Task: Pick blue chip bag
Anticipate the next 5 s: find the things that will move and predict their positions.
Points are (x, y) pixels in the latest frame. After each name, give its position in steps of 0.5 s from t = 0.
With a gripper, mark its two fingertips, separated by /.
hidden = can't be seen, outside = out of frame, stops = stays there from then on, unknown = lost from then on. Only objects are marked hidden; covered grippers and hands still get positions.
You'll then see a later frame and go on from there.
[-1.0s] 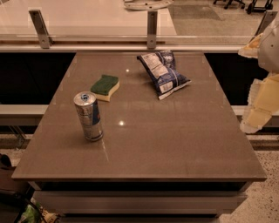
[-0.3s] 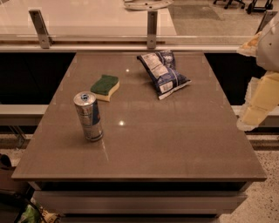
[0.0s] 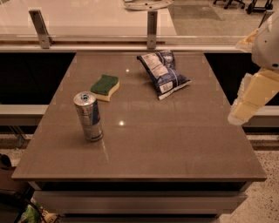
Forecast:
blue chip bag: (163, 73) (163, 73) (163, 73) (163, 73) (163, 73) (163, 73) (163, 73) (163, 73) (159, 73) (157, 71) (157, 71)
robot gripper with yellow fingers: (234, 121)/(237, 46) (213, 109)/(231, 44) (195, 100)/(225, 50) (182, 91)/(216, 53) (173, 86)/(207, 55) (165, 86)/(199, 57) (153, 85)/(184, 59) (150, 89)/(178, 65) (148, 91)/(172, 71) (149, 89)/(164, 78) (149, 88)/(159, 80)

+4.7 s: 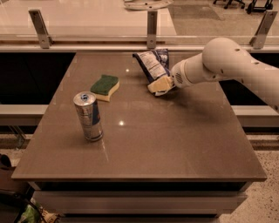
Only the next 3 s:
blue chip bag: (157, 71) (156, 71) (158, 69) (161, 65) (168, 58) (173, 52) (177, 47)
robot gripper with yellow fingers: (150, 88)/(161, 80) (149, 88)/(158, 81) (151, 85)/(159, 79) (155, 80)/(163, 74) (162, 74)/(170, 68) (167, 68)/(174, 62) (170, 64)/(177, 58)

